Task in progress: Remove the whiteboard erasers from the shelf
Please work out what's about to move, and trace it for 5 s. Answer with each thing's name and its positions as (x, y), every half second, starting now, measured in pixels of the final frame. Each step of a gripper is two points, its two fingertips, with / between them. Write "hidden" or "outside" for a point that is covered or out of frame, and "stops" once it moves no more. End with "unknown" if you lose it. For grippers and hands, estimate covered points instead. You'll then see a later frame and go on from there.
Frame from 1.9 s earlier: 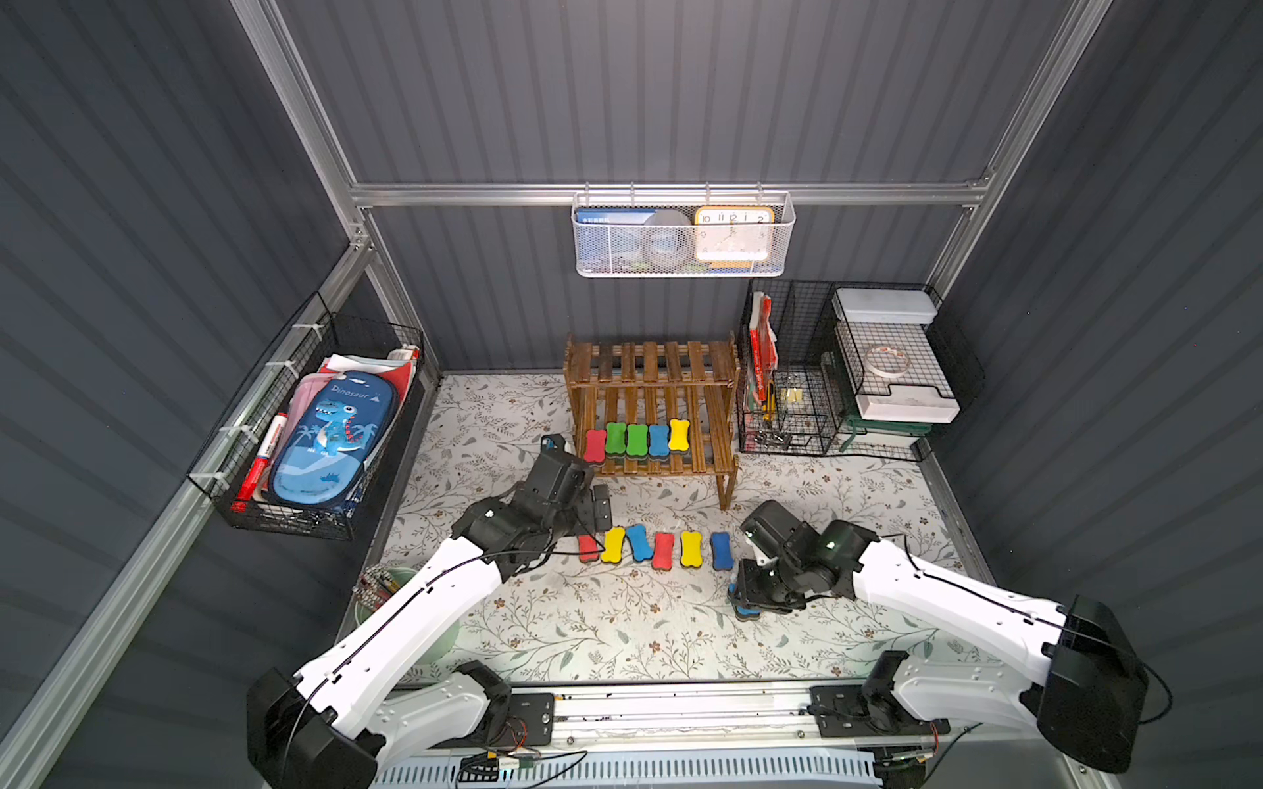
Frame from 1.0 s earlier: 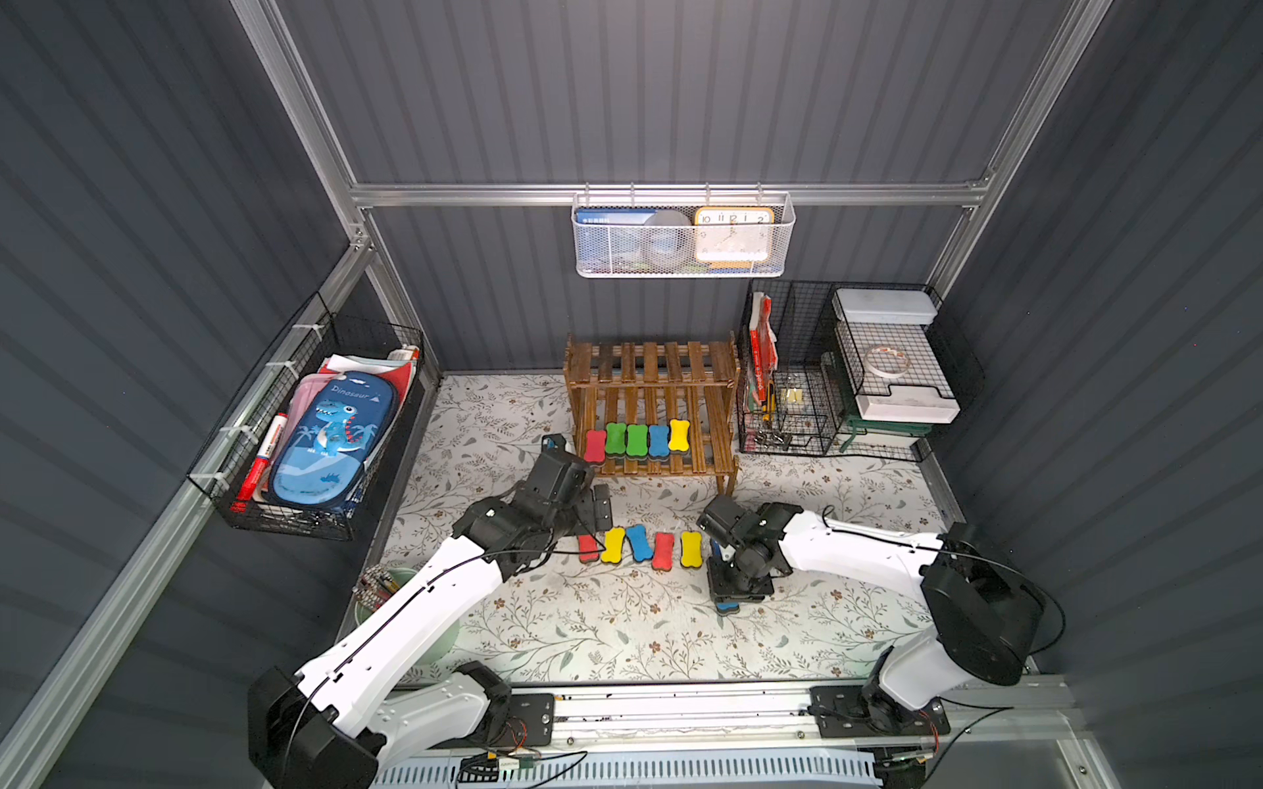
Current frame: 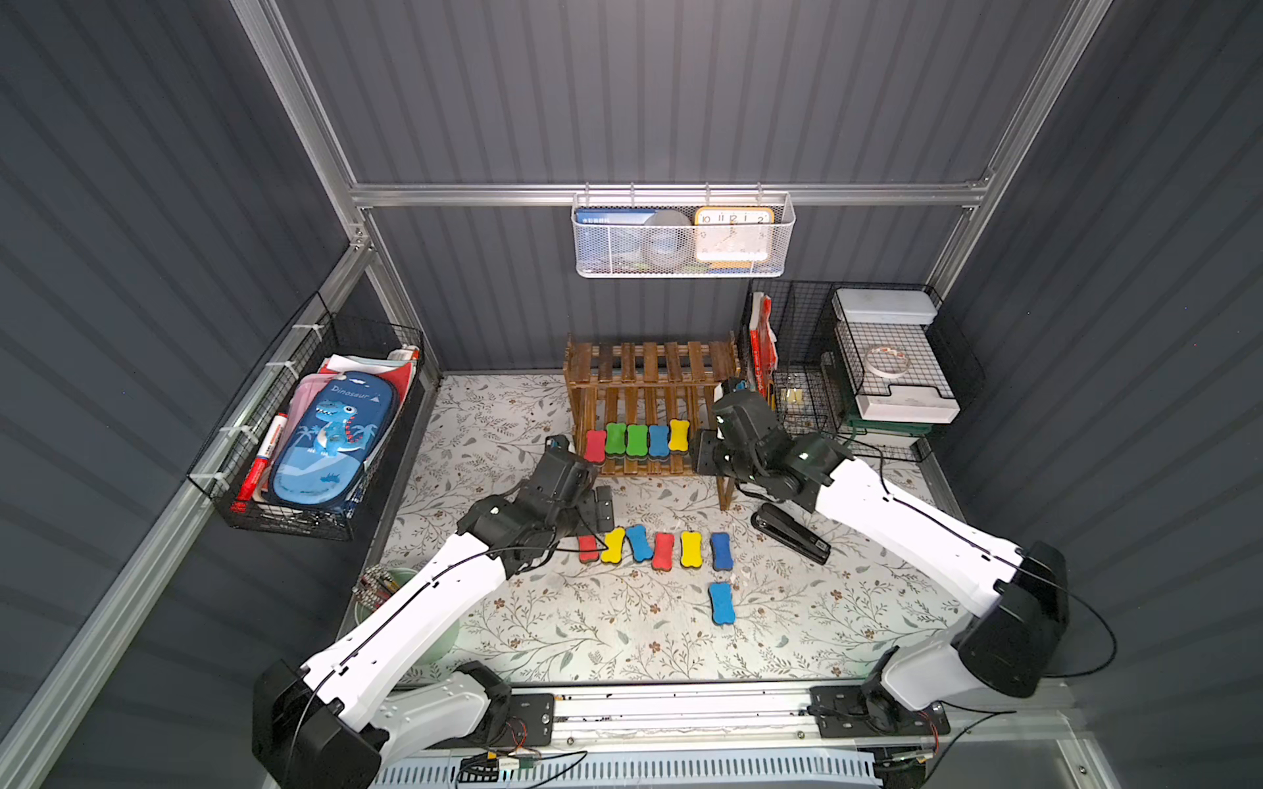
yellow eraser: (679, 436) hidden hidden hidden hidden hidden hidden hidden hidden hidden (706, 570)
right gripper: (699, 467)/(714, 473) (685, 455)/(702, 461) (674, 445)/(692, 450) (673, 441)/(691, 445) (673, 440)/(691, 444) (675, 440)/(693, 444) (678, 442)/(693, 446) (679, 445)/(695, 449) (680, 446)/(696, 450) (695, 512)/(712, 517) (698, 568)/(718, 573)

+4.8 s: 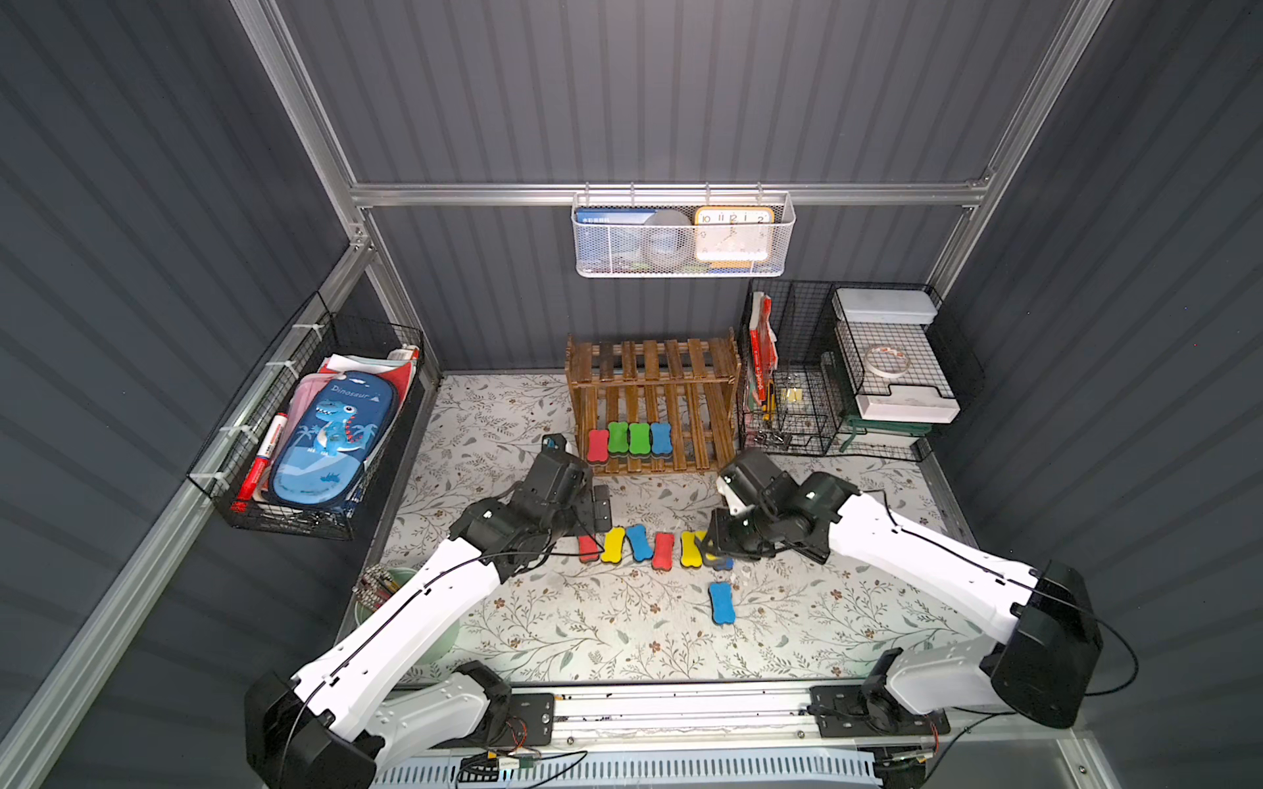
yellow eraser: (708, 548) (704, 588) (698, 588) stops
left gripper: (584, 533)/(602, 531) (584, 533)/(604, 531) (585, 533)/(604, 531) (588, 533)/(606, 531) (598, 522)/(617, 521) (628, 492)/(650, 491) (653, 467)/(678, 465) (661, 460)/(687, 460) (659, 456)/(685, 456) stops
right gripper: (703, 546)/(720, 552) (694, 586)/(716, 590) (688, 586)/(710, 588) (684, 587)/(707, 587) (693, 564)/(716, 567) (723, 526)/(742, 536) (748, 519)/(764, 533) stops

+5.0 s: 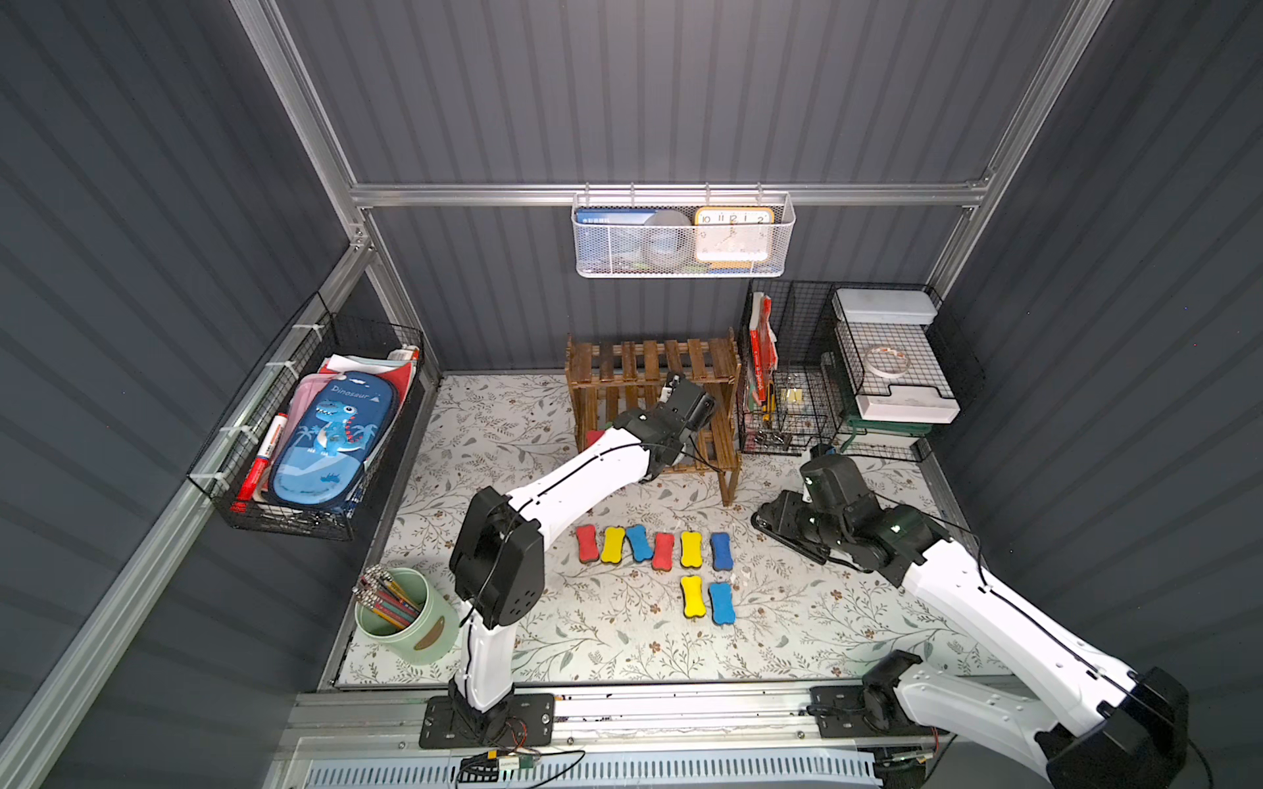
left gripper: (655, 452)/(677, 454) (655, 452)/(675, 454) (659, 460)/(679, 462) (643, 558)/(663, 560) (644, 610)/(664, 612) (649, 611)/(669, 613) (651, 598)/(679, 604) (652, 568)/(681, 573) (645, 493)/(673, 497) (639, 469)/(665, 473) (637, 459)/(663, 461)
right gripper: (758, 519)/(774, 533) (758, 519)/(774, 533) (760, 517)/(776, 531) (760, 515)/(776, 529) (764, 509)/(779, 523) (778, 497)/(789, 515) stops

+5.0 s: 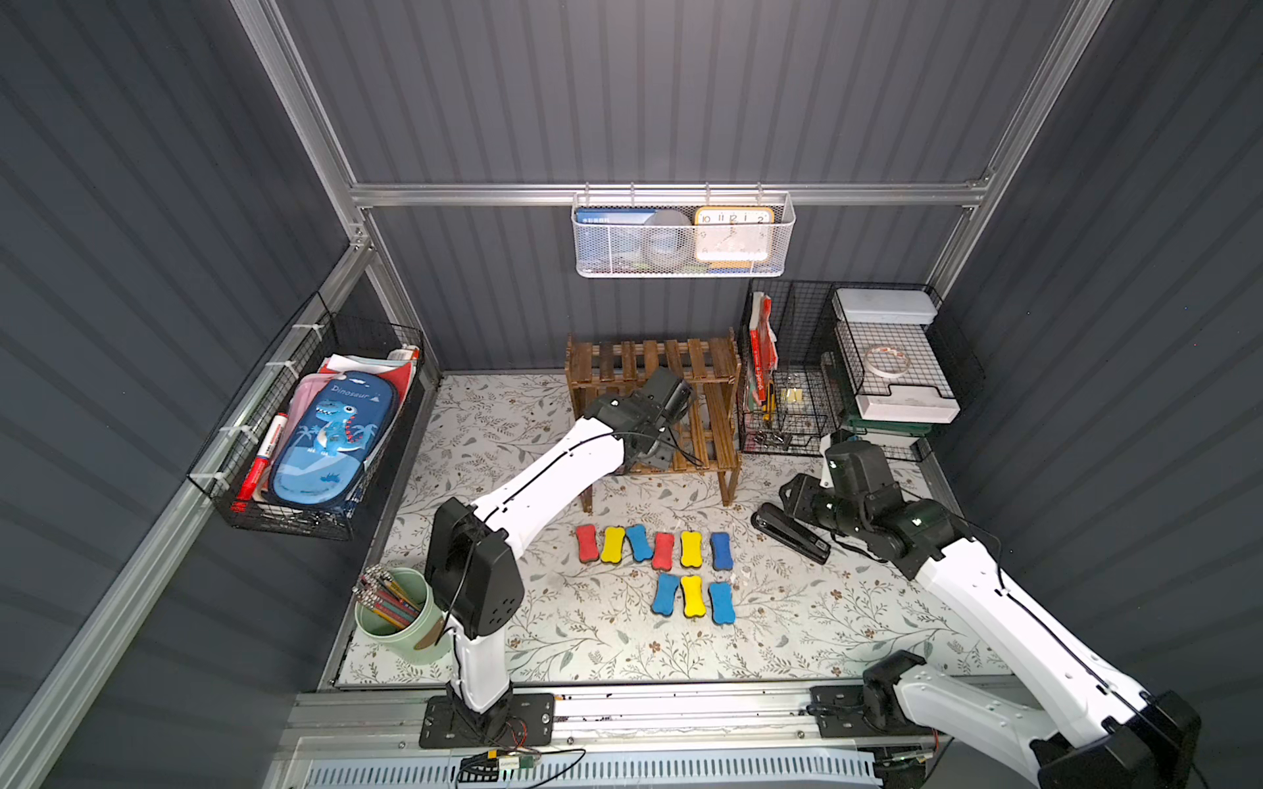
green eraser: hidden hidden hidden hidden hidden (632, 524) (635, 546) (637, 567) (639, 582) stops
left gripper: (637, 460)/(663, 462) (637, 456)/(663, 458) (637, 456)/(657, 458) (634, 458)/(654, 460) (625, 468)/(644, 471) (620, 528)/(640, 531) (622, 549)/(643, 553) (624, 571)/(645, 574) (626, 569)/(649, 571) (627, 518)/(652, 520) (625, 474)/(652, 476)
right gripper: (780, 491)/(789, 509) (780, 491)/(789, 509) (780, 491)/(790, 509) (782, 491)/(791, 509) (782, 491)/(791, 509) (781, 489)/(791, 507) (781, 489)/(791, 507) (780, 489)/(790, 507) (777, 489)/(787, 507) (770, 489)/(781, 509) (742, 488)/(758, 508)

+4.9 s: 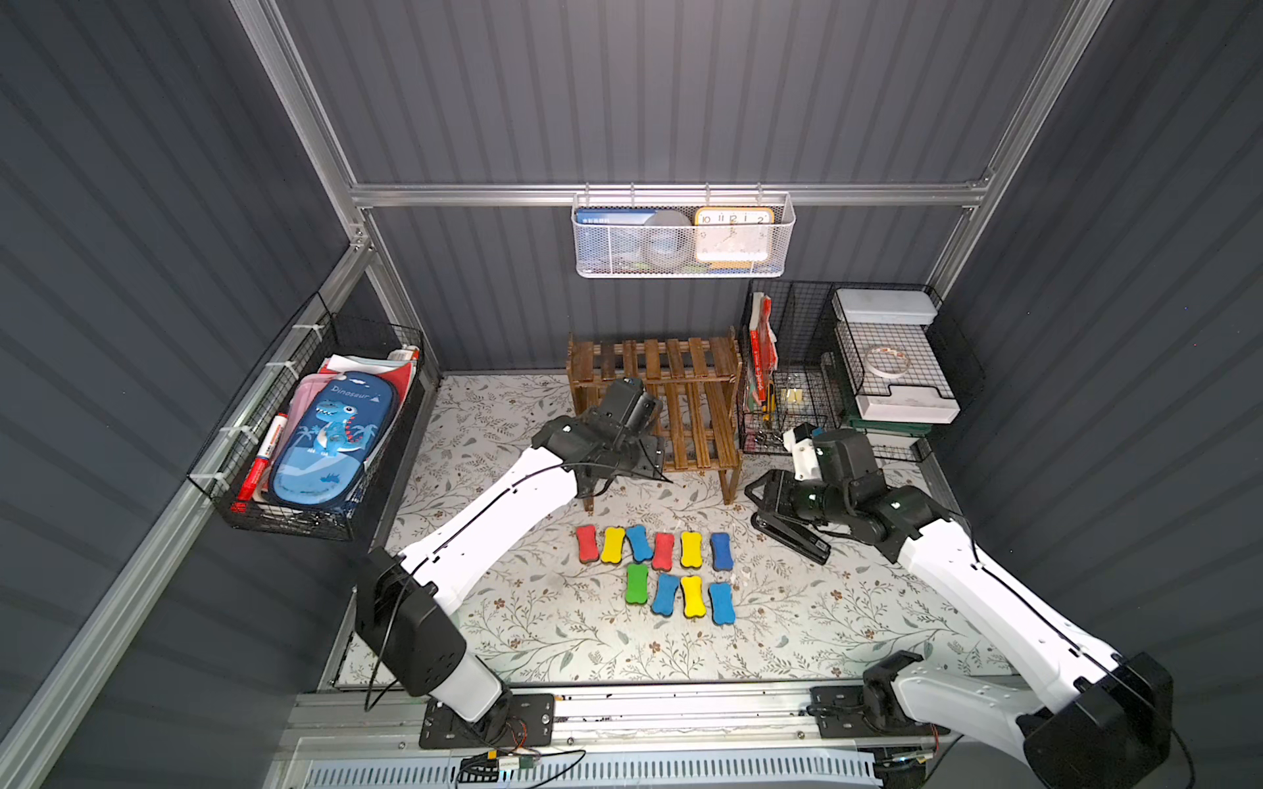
left gripper: (626, 475)/(653, 477) (618, 464)/(643, 466) (614, 456)/(639, 458) (613, 454)/(637, 456) (612, 452)/(634, 454) (612, 452)/(632, 454) (612, 452)/(631, 454) (608, 480)/(628, 482) (597, 559)/(616, 561) (592, 608)/(612, 610) (601, 610)/(621, 612)

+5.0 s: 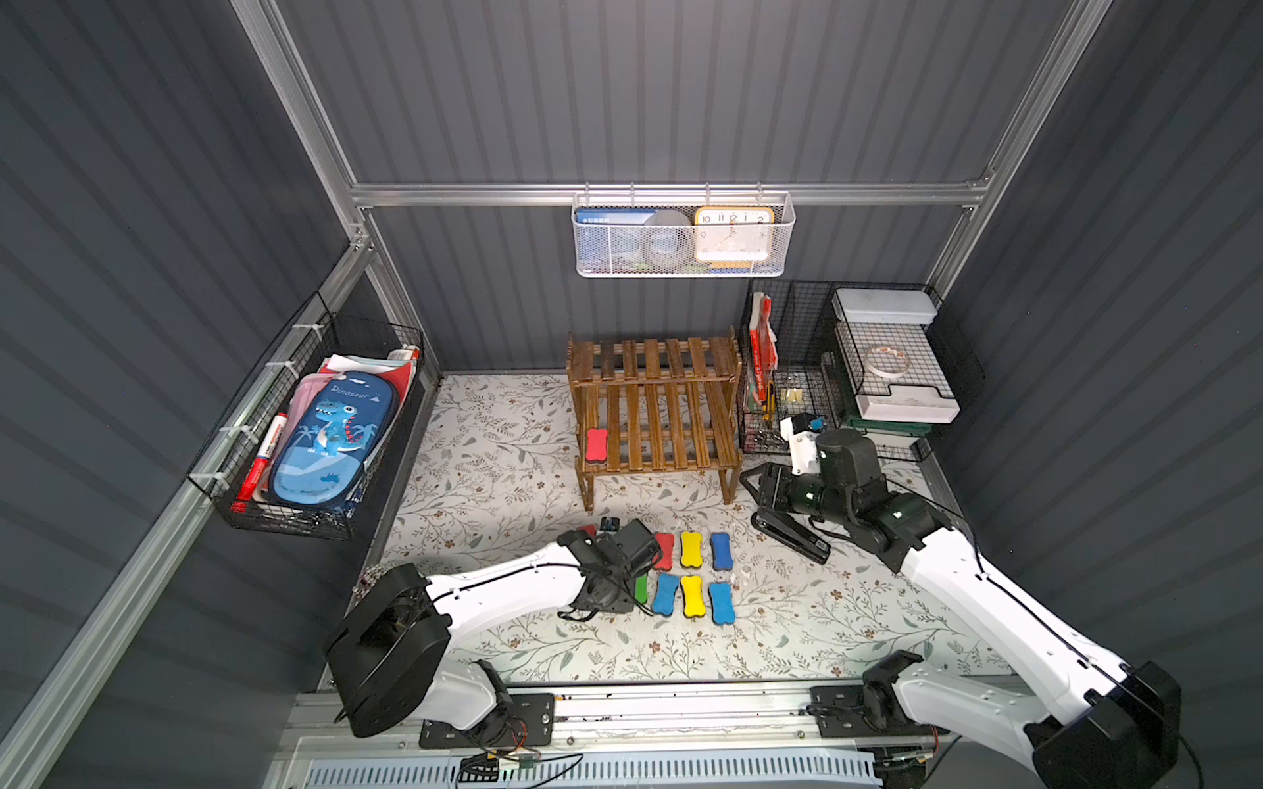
left gripper: (602, 610)/(622, 611) (600, 610)/(625, 611) (606, 530)/(633, 532) (606, 476)/(633, 478) (599, 463)/(625, 465) (593, 457)/(616, 459) (588, 471)/(608, 473) (575, 529)/(594, 531) (565, 589)/(585, 591) (571, 602)/(591, 604) (572, 604)/(594, 606)

